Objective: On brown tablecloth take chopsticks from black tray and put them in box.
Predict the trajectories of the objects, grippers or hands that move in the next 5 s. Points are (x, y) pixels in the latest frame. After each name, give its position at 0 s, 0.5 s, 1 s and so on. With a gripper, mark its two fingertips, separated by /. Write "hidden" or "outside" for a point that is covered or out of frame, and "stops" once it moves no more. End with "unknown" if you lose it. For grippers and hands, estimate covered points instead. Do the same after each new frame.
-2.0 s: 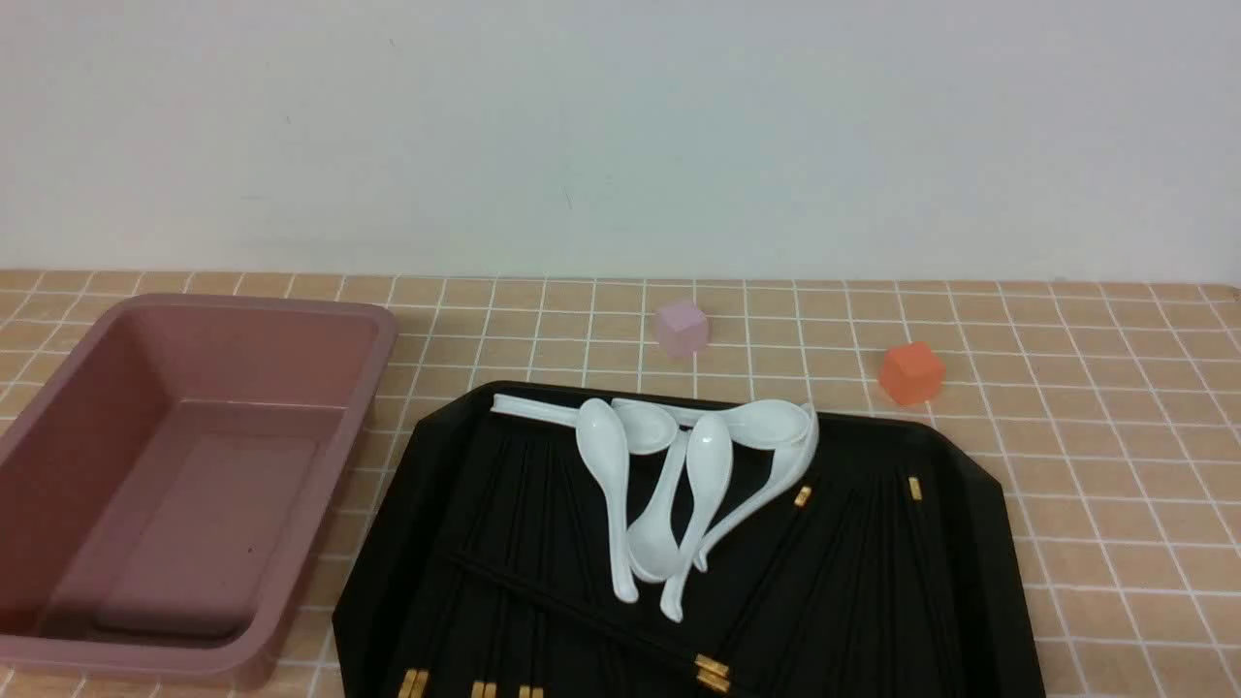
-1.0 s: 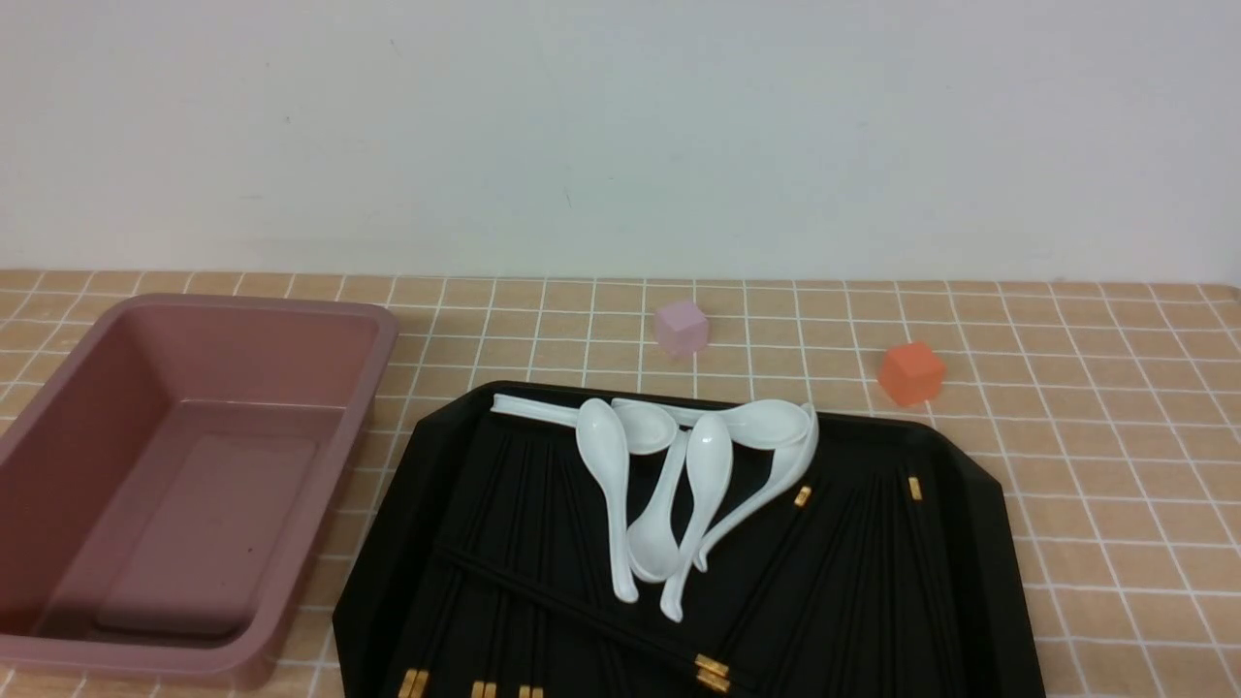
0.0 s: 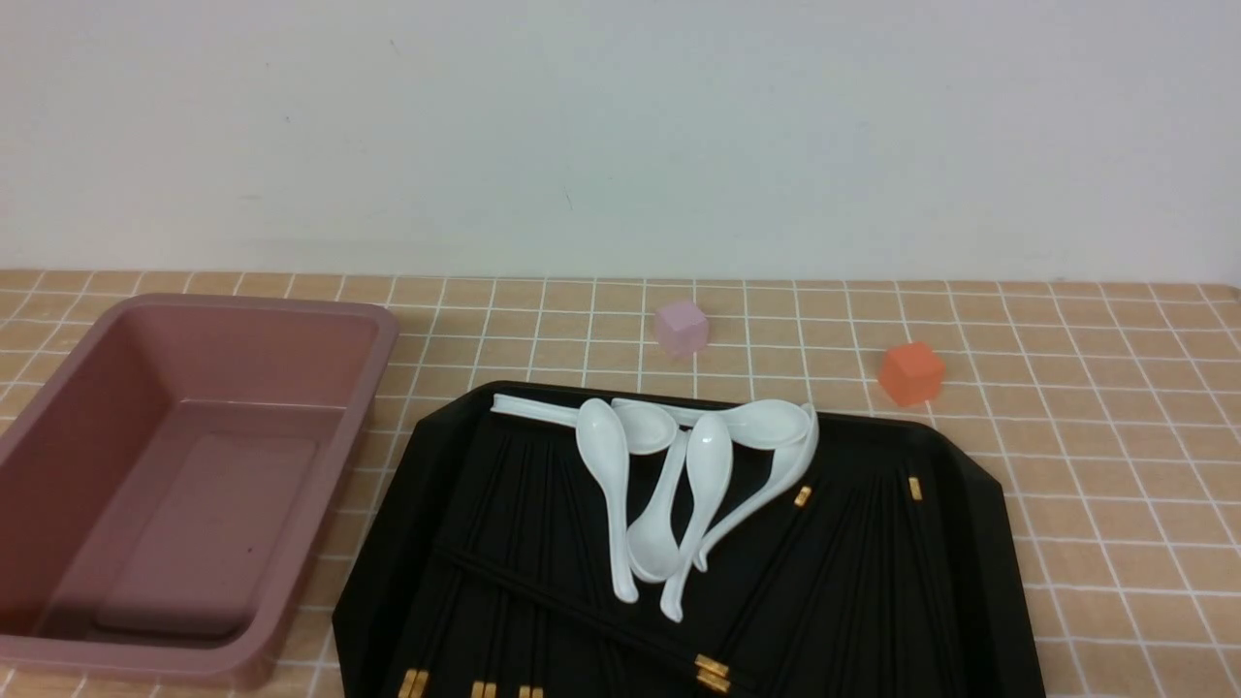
black chopstick with gold band: (587, 609) (587, 609) (587, 609) (587, 609) (587, 609) (587, 609) (587, 609) (587, 609) (587, 609) (580, 617) (576, 411)
black chopstick with gold band: (584, 620) (584, 620) (584, 620) (584, 620) (584, 620) (584, 620) (584, 620) (584, 620) (584, 620) (578, 626) (576, 417)
robot's left gripper: outside outside (217, 634)/(217, 634) (549, 606)/(549, 606) (616, 583)/(634, 643) (651, 601)/(645, 649) (662, 612)/(652, 656) (676, 606)/(666, 660) (673, 621)/(663, 674) (660, 637)/(655, 658) (673, 414)/(673, 438)

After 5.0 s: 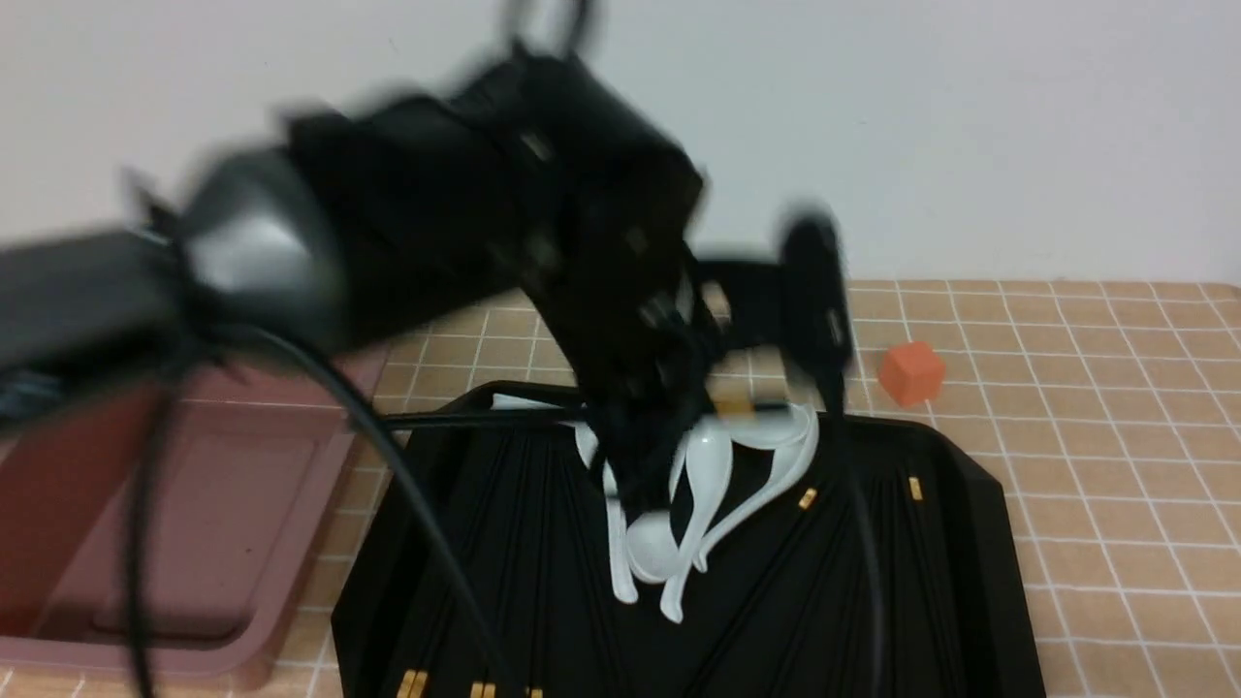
black chopstick with gold band: (576, 411) (109, 405) (149, 456) (168, 492) (186, 529) stops
black chopstick with gold band: (576, 417) (118, 407) (157, 456) (195, 488) (233, 520) stops
robot's left gripper: (673, 414)/(673, 438) (177, 275)/(201, 280) (181, 343)/(201, 341) (175, 420)/(217, 417) (114, 320)/(114, 319) (36, 444)/(36, 444) outside outside outside outside outside

